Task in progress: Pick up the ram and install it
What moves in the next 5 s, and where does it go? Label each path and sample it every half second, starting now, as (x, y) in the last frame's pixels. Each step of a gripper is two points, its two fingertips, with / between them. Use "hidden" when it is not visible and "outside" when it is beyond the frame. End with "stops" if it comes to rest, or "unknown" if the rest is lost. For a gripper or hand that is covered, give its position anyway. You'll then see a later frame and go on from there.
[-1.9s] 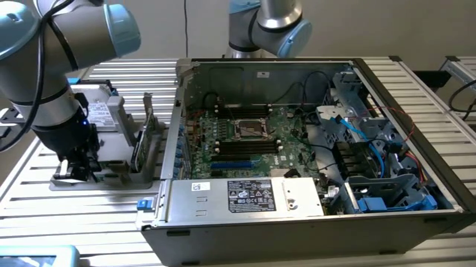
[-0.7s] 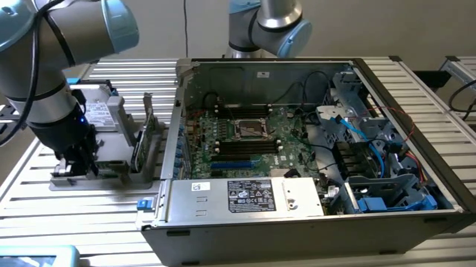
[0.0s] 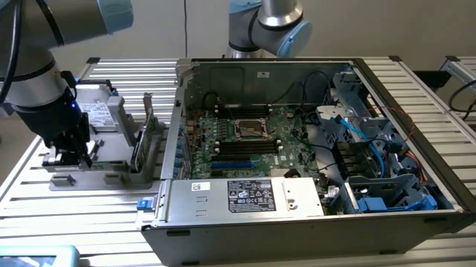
green RAM stick: (83, 166) (75, 161) (70, 155) (71, 148) (71, 141) (74, 133) (78, 125) (84, 116) (96, 113) (111, 112) (125, 110)
gripper: (86, 167)/(86, 168) (81, 160)/(81, 162) (77, 154)/(76, 155) (78, 148)/(78, 149) (82, 141)/(81, 142) (86, 133)/(85, 134) (90, 124)/(89, 125) (96, 114)/(96, 116) (110, 110)/(109, 111) (124, 108)/(124, 109) (140, 108)/(139, 109)

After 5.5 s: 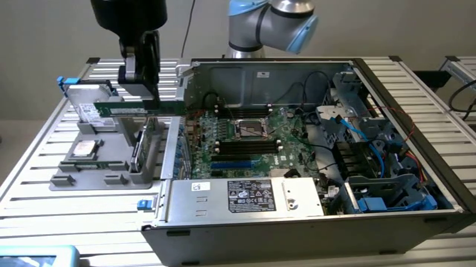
green RAM stick: (139, 109) (155, 108) (170, 107) (186, 106) (201, 105) (216, 103) (225, 100) (231, 97) (236, 93) (242, 91) (246, 89)
gripper: (153, 107)/(153, 108) (169, 105)/(168, 107) (184, 104)/(184, 106) (199, 104)/(199, 105) (214, 103)/(214, 104) (228, 101)/(228, 103) (237, 99)/(237, 100) (243, 95)/(243, 96) (247, 91)/(247, 92) (253, 89)/(254, 90) (259, 86)/(260, 87)

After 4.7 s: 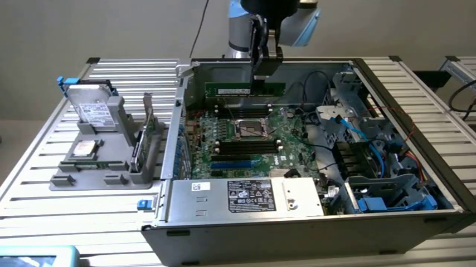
gripper: (256, 88)/(256, 89) (261, 85)/(262, 86) (263, 83)/(263, 84) (262, 81)/(262, 82) (261, 80)/(262, 81) (261, 80)/(261, 81) (260, 82)/(260, 83) (260, 86)/(260, 87) (260, 89)/(260, 90) (260, 90)/(260, 91) (260, 94)/(260, 95)

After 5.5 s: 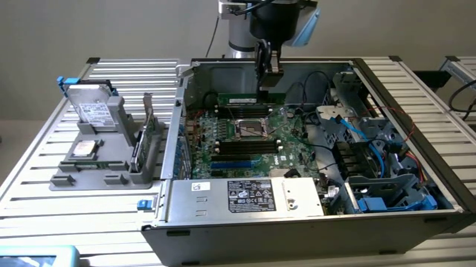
green RAM stick: (251, 99) (252, 103) (253, 107) (253, 111) (253, 113) (252, 117) (252, 119) (251, 122) (251, 124) stops
gripper: (261, 98)/(261, 98) (262, 102)/(262, 102) (262, 106)/(262, 107) (262, 109)/(262, 110) (262, 112)/(262, 113) (261, 115)/(262, 116) (261, 118)/(261, 119) (261, 120)/(261, 121) (260, 123)/(261, 124) stops

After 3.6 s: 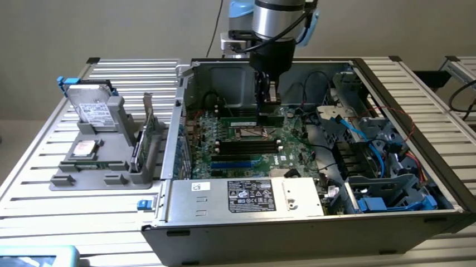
green RAM stick: (251, 122) (251, 124) (251, 126) (251, 128) (251, 129) (251, 130) (251, 131) stops
gripper: (261, 121)/(261, 122) (260, 124)/(260, 125) (260, 126)/(260, 127) (260, 127)/(260, 128) (260, 128)/(260, 129) (260, 128)/(260, 129) (260, 130)/(260, 131) (260, 130)/(260, 131) (259, 132)/(260, 132) stops

